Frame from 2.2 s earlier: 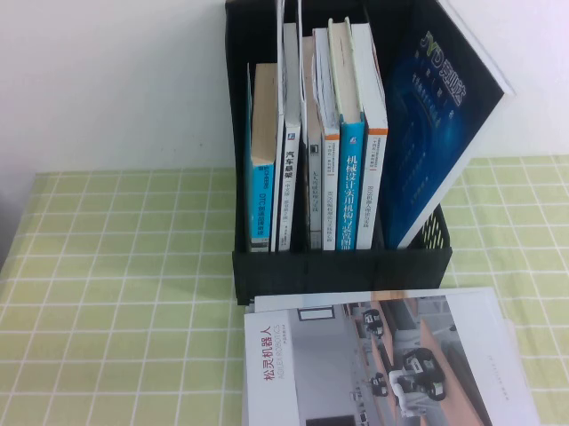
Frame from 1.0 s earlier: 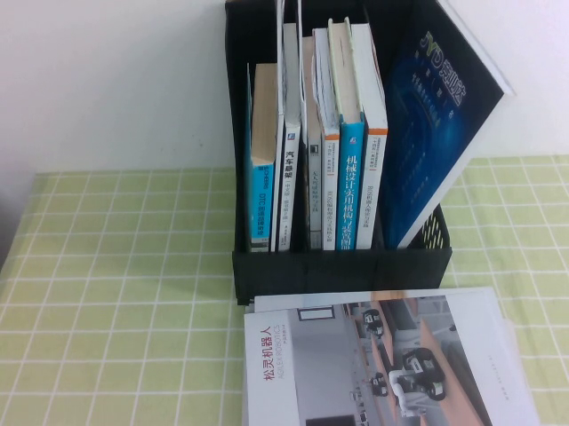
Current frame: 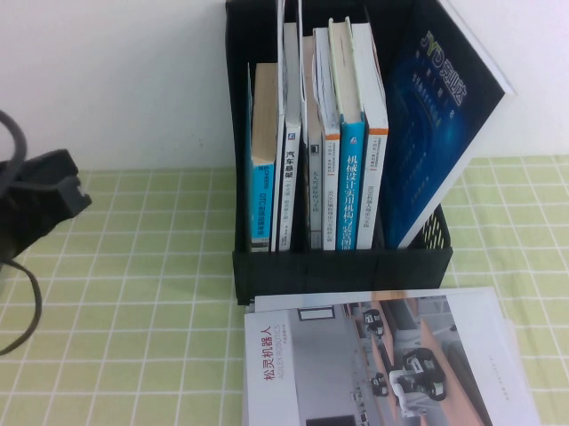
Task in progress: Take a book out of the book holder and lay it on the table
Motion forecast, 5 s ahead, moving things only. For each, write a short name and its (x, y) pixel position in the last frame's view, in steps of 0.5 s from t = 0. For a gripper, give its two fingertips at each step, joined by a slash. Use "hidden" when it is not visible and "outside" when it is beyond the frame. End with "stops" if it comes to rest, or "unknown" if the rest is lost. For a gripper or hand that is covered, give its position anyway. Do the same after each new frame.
catalogue with blue and white covers: (439, 120) (439, 120) (439, 120) (439, 120) (435, 112) (445, 161) (454, 211) (462, 250) hidden (383, 369) (338, 380)
white robotics brochure: (382, 373) (382, 373) (382, 373) (382, 373) (382, 373) (382, 373) (382, 373) (382, 373) (380, 374) (369, 378) (366, 380)
robot's left gripper: (82, 165)/(82, 165) (266, 93)/(266, 93) (397, 48)/(397, 48) (412, 87)/(412, 87) (393, 91)/(393, 92) (364, 78)/(364, 78) (227, 7)/(227, 7) (41, 40)/(41, 40) (23, 175)/(24, 175) (35, 201)/(36, 201) (35, 202)/(35, 202)
robot's right gripper: outside outside (540, 189)/(557, 186) (470, 130)/(497, 128) (427, 116)/(437, 116) outside (486, 86)/(488, 74) (483, 271)/(483, 253) (356, 337)/(357, 321) outside/(314, 416) outside

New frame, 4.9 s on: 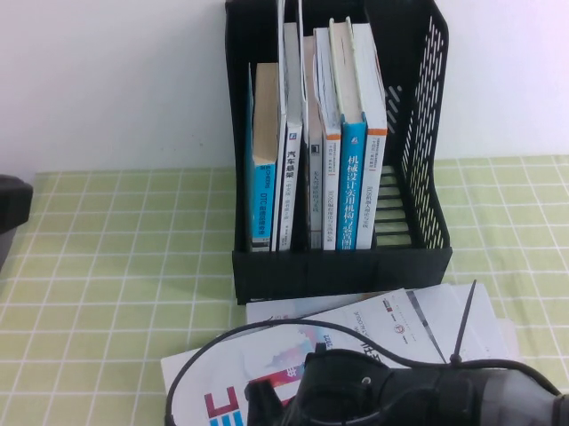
catalogue with blue and white covers: (331, 382) (368, 374) (379, 372) stops
robot's left gripper: (35, 201)/(35, 201) (36, 214)/(36, 214) outside (60, 392)/(60, 392) (85, 413)/(85, 413) (81, 407)/(81, 407) (81, 410)/(81, 410) outside outside stops
robot's right gripper: outside (314, 422)/(316, 406) outside/(325, 408) (351, 409)/(352, 405) (502, 344)/(502, 344) (567, 400)/(567, 400) (567, 401)/(567, 401) (567, 401)/(567, 401) (567, 401)/(567, 401) outside outside

